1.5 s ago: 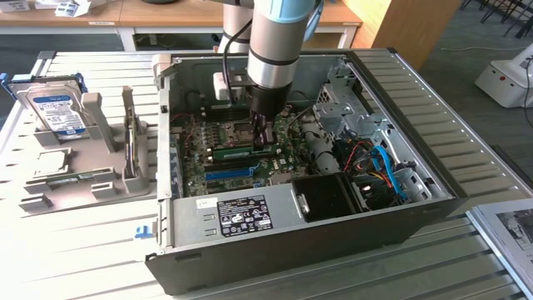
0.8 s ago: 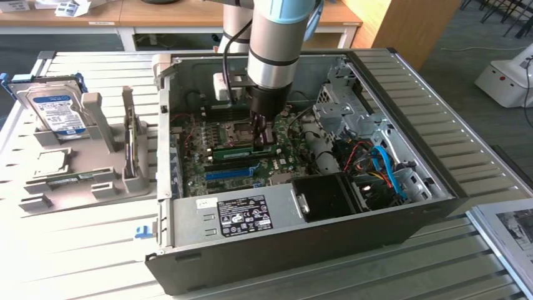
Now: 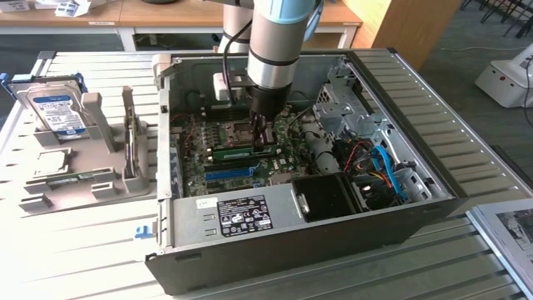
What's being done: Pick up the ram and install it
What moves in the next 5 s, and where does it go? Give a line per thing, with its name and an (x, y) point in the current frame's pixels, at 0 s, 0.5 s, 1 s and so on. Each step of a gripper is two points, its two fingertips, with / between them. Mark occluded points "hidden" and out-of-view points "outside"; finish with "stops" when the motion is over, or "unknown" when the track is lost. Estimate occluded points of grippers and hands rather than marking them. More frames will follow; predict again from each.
black robot gripper: (258, 152)/(257, 145) (259, 151)/(258, 144) (259, 150)/(258, 142) (259, 146)/(259, 138) (260, 141)/(259, 133) (261, 137)/(260, 129) (261, 132)/(260, 124) (262, 127)/(260, 119) (263, 122)/(261, 115) (263, 118)/(261, 110) (263, 116)/(262, 108)

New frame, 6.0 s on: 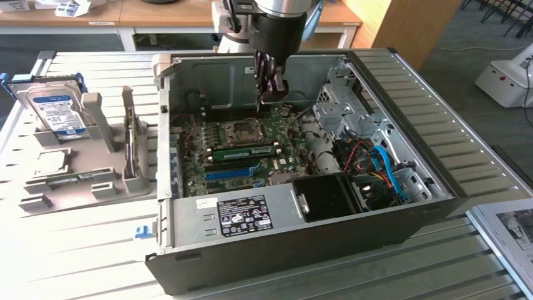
black robot gripper: (264, 112)/(262, 104) (264, 112)/(262, 104) (264, 111)/(263, 104) (264, 111)/(263, 105) (264, 111)/(263, 106) (264, 110)/(263, 106) (264, 110)/(263, 107) (268, 110)/(268, 107) (274, 110)/(273, 106) (279, 109)/(278, 106) (285, 109)/(284, 106)

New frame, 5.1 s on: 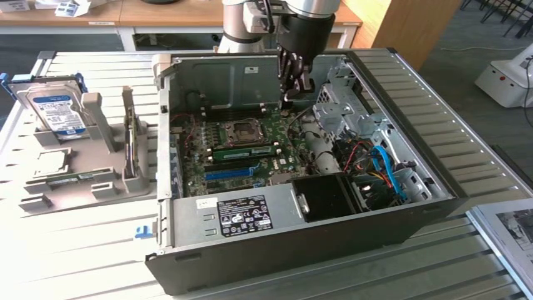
black robot gripper: (286, 109)/(285, 106) (285, 112)/(284, 109) (284, 115)/(284, 112) (284, 119)/(283, 115) (283, 122)/(282, 118) (282, 125)/(281, 122) (282, 129)/(281, 125) (281, 132)/(280, 129) (281, 135)/(280, 132) (280, 138)/(279, 135) (279, 140)/(278, 137)

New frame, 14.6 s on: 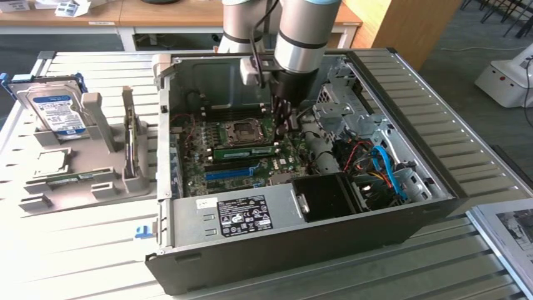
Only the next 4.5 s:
black robot gripper: (279, 140)/(278, 137) (279, 139)/(278, 136) (275, 139)/(274, 136) (268, 140)/(267, 137) (261, 141)/(260, 137) (253, 142)/(252, 139) (245, 143)/(245, 139) (238, 143)/(238, 140) stops

